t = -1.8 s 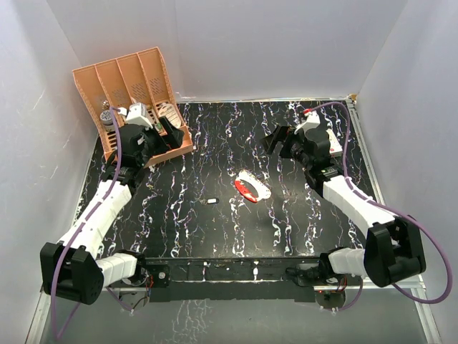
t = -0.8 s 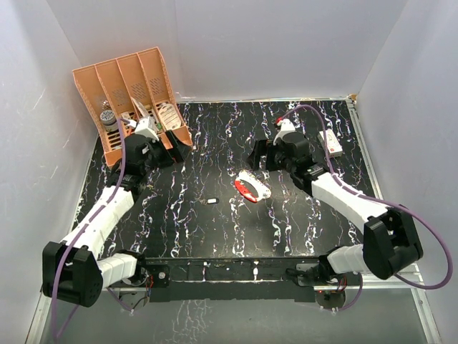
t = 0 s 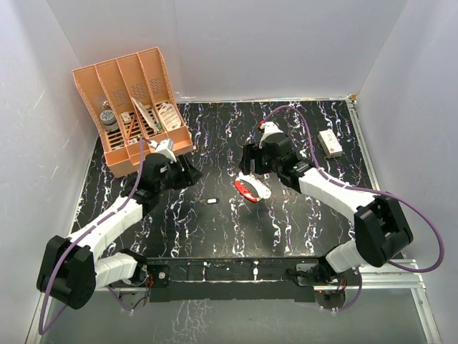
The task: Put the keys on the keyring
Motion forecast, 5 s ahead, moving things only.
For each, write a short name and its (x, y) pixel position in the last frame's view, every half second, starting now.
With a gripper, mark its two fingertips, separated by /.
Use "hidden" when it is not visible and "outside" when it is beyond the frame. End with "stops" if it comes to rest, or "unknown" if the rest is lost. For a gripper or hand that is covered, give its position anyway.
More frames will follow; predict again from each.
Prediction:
key with black tag: (210, 201) (210, 201) (210, 201) (211, 201) (212, 200) (212, 200) (213, 200) (213, 200) (214, 200) (215, 200) (214, 193)
robot's left gripper: (192, 176)/(202, 173) (199, 195)/(208, 193) (200, 199)/(208, 197) (201, 200)/(208, 198) (204, 199)/(209, 198) (204, 198)/(210, 196) (206, 197)/(209, 197) (207, 197)/(210, 196) (208, 196)/(209, 196) (209, 196)/(210, 196) (208, 190)/(209, 189)

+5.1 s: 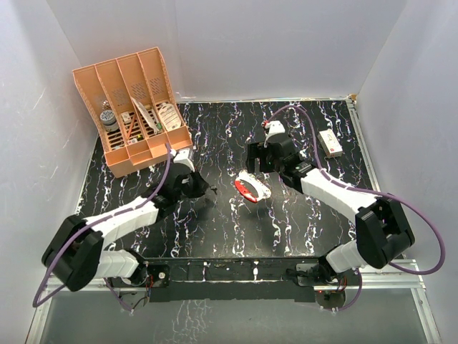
key with black tag: (213, 190) (205, 181) (210, 174) (213, 174) (214, 174) (214, 174) (214, 175) (214, 175) (214, 175) (214, 174) (216, 172)
metal keyring with red handle: (252, 186) (252, 186) (252, 186) (252, 186) (252, 186) (252, 186) (252, 186) (252, 186) (251, 182) (249, 175) (244, 181)
robot's left gripper: (207, 184)/(208, 184) (203, 174)/(204, 174) (207, 168)/(208, 168) (210, 168)/(211, 169) (210, 168)/(211, 168) (210, 168)/(211, 168) (210, 168)/(211, 169) (210, 169)/(211, 169) (210, 169)/(211, 169) (210, 169)/(211, 169) (209, 160)/(210, 161)
robot's right gripper: (247, 163)/(268, 160) (249, 156)/(271, 153) (253, 155)/(275, 154) (259, 165)/(273, 166) (257, 169)/(267, 168) (256, 171)/(266, 170) (254, 175)/(263, 174) (254, 177)/(260, 177) (257, 175)/(258, 175) (256, 163)/(257, 162) (249, 174)/(250, 173)

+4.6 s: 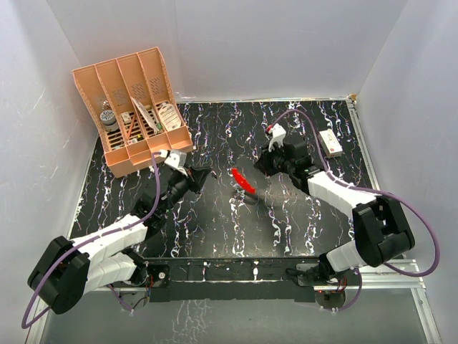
key with black tag: (214, 174) (217, 171) (220, 168) (222, 168) (222, 171) (222, 173) (220, 174) (218, 175) (217, 176) stops
metal keyring with red handle: (248, 174) (243, 183) (239, 191) (234, 195) (233, 195) (237, 195) (240, 195) (240, 193) (241, 189) (241, 194) (240, 197)
robot's left gripper: (210, 167)/(211, 168) (210, 161)/(211, 161) (214, 160)/(215, 160) (220, 163)/(221, 163) (220, 165)/(221, 165) (220, 165)/(221, 166) (218, 168)/(219, 168) (216, 168)/(217, 169) (214, 171)/(215, 171) (211, 170)/(212, 170) (210, 169)/(211, 170)
robot's right gripper: (255, 165)/(255, 164) (247, 175)/(247, 173) (241, 184)/(241, 183) (232, 182)/(232, 180) (230, 181)/(231, 179) (231, 181)/(231, 179) (231, 183)/(232, 182) (231, 180)/(231, 179) (233, 178)/(233, 177) (230, 183)/(230, 182) (226, 187)/(230, 178)

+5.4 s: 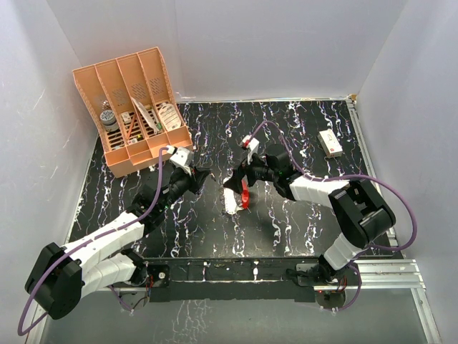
metal keyring with red handle: (235, 196) (235, 196) (235, 196) (238, 197) (241, 197) stops
robot's right gripper: (223, 184)/(236, 170) (222, 176)/(236, 171) (223, 185)/(237, 183) (218, 196)/(229, 192) (218, 196)/(224, 194) (231, 197)/(232, 196) (233, 186)/(236, 185) (231, 196)/(239, 194) (228, 199)/(237, 199) (230, 202)/(237, 202) (235, 199)/(236, 199)

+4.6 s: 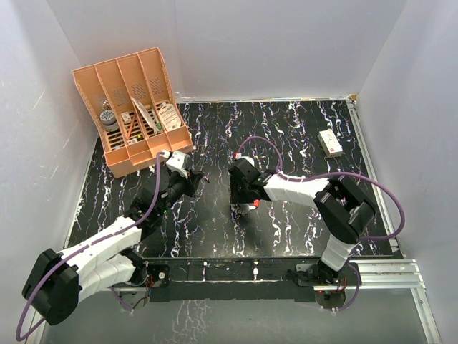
robot's right gripper: (231, 202)/(236, 202) (234, 194)/(236, 194) (234, 196)/(241, 194) (232, 211)/(240, 208) (228, 204)/(237, 203) (225, 196)/(234, 197) (235, 196)/(237, 196) (252, 191)/(256, 191) (225, 200)/(238, 197) (219, 216)/(231, 212) (230, 210)/(243, 206)

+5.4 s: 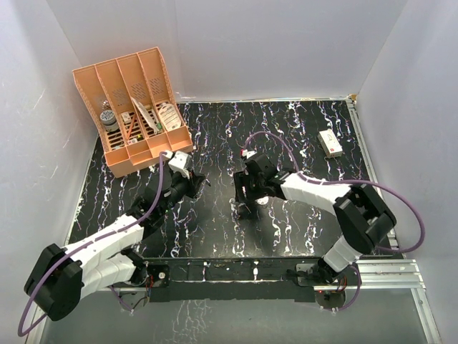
key with black tag: (208, 181) (212, 181) (214, 182) (214, 182) (214, 182) (214, 182) (214, 182) (217, 176) (216, 175) (213, 174) (210, 174)
metal keyring with red handle: (252, 192) (253, 188) (253, 188) (253, 188) (253, 188) (251, 185) (247, 184) (237, 176) (234, 175) (236, 172) (240, 164)
robot's left gripper: (204, 175)/(205, 175) (209, 175)/(210, 175) (211, 176)/(212, 176) (211, 176)/(212, 176) (211, 175)/(212, 176) (211, 175)/(212, 176) (211, 175)/(212, 176) (214, 168)/(215, 169) (214, 168)/(215, 168) (207, 167)/(208, 167) (210, 169)/(211, 170)
robot's right gripper: (237, 199)/(250, 196) (251, 185)/(262, 185) (248, 195)/(258, 195) (244, 190)/(255, 190) (244, 193)/(255, 192) (250, 192)/(251, 192) (253, 178)/(254, 178) (246, 170)/(247, 170) (242, 171)/(243, 170) (243, 168)/(244, 167) (244, 159)/(245, 159)

